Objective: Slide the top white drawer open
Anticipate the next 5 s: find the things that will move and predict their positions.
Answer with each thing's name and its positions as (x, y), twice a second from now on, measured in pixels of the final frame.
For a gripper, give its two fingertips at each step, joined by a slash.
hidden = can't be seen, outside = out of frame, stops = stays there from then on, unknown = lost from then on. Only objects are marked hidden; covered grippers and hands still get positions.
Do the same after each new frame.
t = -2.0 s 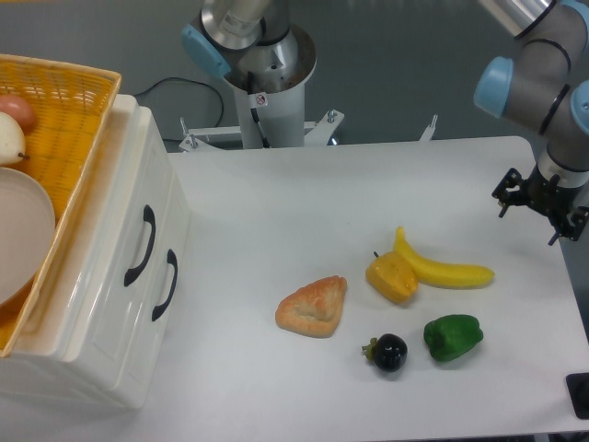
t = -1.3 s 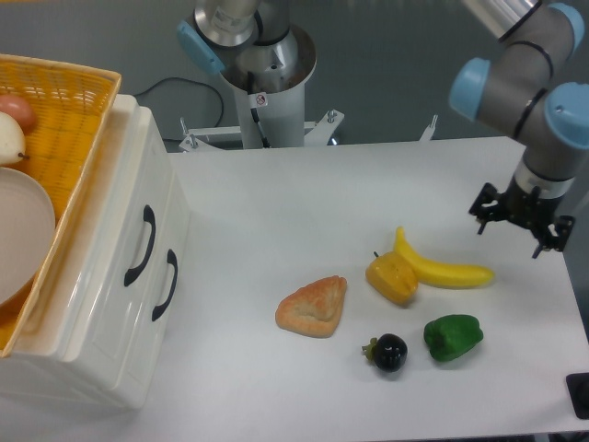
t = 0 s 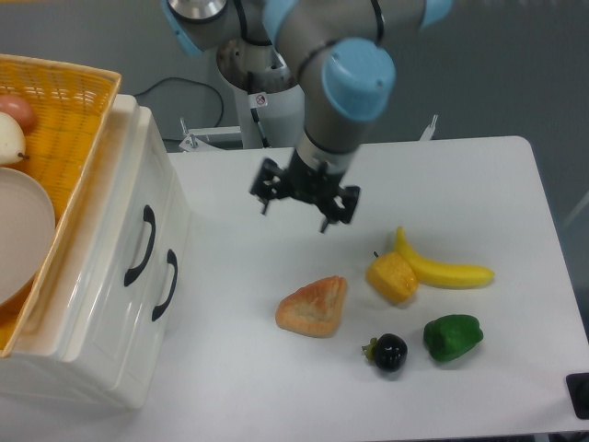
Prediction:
gripper: (316, 223)/(262, 206) (274, 212)/(220, 192) (248, 235)/(194, 214) (215, 243)/(161, 221) (208, 250)/(154, 228) (196, 252)/(143, 230) (194, 255)/(143, 234) (192, 256)/(143, 236) (186, 255)/(147, 239) (181, 253)/(146, 239) (169, 250)/(144, 240)

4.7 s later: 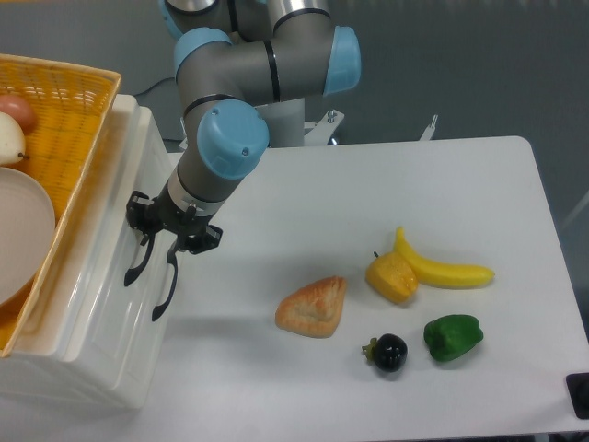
top white drawer: (48, 241) (48, 241) (51, 242) (53, 242) (56, 243) (65, 244) (83, 246) (103, 248) (124, 250) (143, 252) (156, 253)
gripper: (172, 251)/(143, 239) (167, 250)/(146, 241) (164, 248)/(148, 242) (162, 248)/(152, 243) (165, 248)/(156, 244) (174, 249)/(164, 245) (192, 251)/(182, 247) (211, 253)/(201, 250) (229, 255)/(220, 252) (250, 254)/(241, 252) (262, 255)/(253, 252)

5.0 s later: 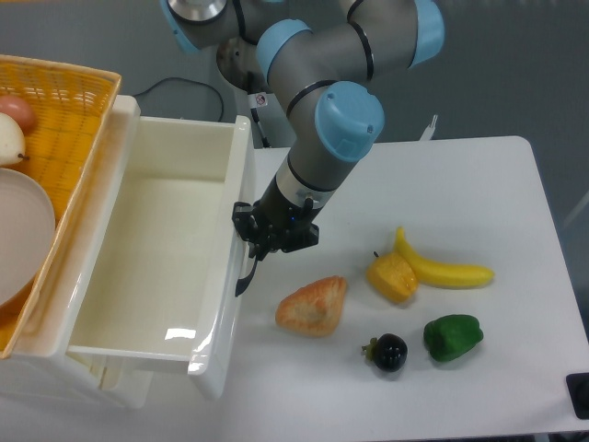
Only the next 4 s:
top white drawer: (156, 253) (161, 254) (164, 254) stops
gripper: (262, 255)/(253, 252) (269, 255)/(260, 253) (281, 258)/(257, 252) (290, 261)/(265, 253) (293, 265)/(262, 256) (311, 263)/(273, 252) (364, 257)/(311, 245) (440, 250)/(384, 239) (476, 246)/(432, 215)

